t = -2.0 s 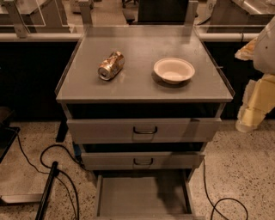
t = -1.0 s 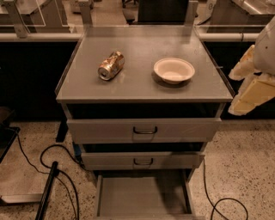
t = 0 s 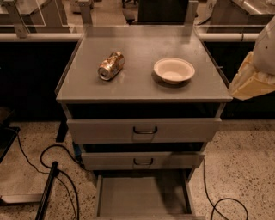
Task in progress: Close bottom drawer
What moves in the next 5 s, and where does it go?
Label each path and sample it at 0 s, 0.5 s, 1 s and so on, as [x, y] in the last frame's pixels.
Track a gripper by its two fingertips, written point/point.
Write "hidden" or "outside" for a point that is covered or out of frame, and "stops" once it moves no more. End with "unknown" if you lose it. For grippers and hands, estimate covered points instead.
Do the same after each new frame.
robot gripper with yellow fingers: [229, 89]/[231, 94] [225, 117]/[227, 122] [221, 145]/[222, 149] [218, 167]/[218, 171] [214, 177]/[215, 180] [206, 193]/[208, 197] [199, 210]/[201, 214] [193, 218]/[195, 218] outside outside outside

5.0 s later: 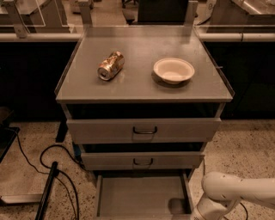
grey drawer with black handle: [144, 200] [144, 200] [144, 200] [144, 200] [144, 200] [144, 200] [144, 200] [144, 199] [143, 196] [143, 193] [143, 189]
robot gripper with yellow fingers: outside outside outside outside outside outside outside [173, 218]/[174, 218] [172, 216]/[173, 218] [171, 212]/[172, 214] [170, 208]/[171, 211]

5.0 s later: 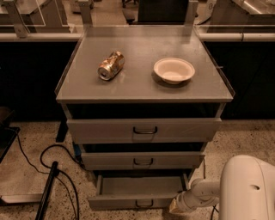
grey drawer with black handle: [143, 189] [143, 189] [143, 186] [142, 182] [142, 179] [142, 178] [142, 176] stops
robot gripper with yellow fingers: [170, 208]/[171, 211] [170, 206]/[171, 209] [172, 198]/[173, 201] [174, 189]/[175, 192] [175, 185]/[176, 188] [176, 182]/[177, 184] [177, 178]/[178, 180] [178, 177]/[179, 180] stops

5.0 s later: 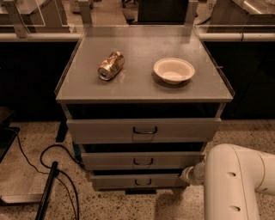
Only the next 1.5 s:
robot gripper with yellow fingers: [179, 175]/[180, 178] [183, 179]/[190, 184] [182, 178]/[200, 191] [179, 175]/[209, 198]

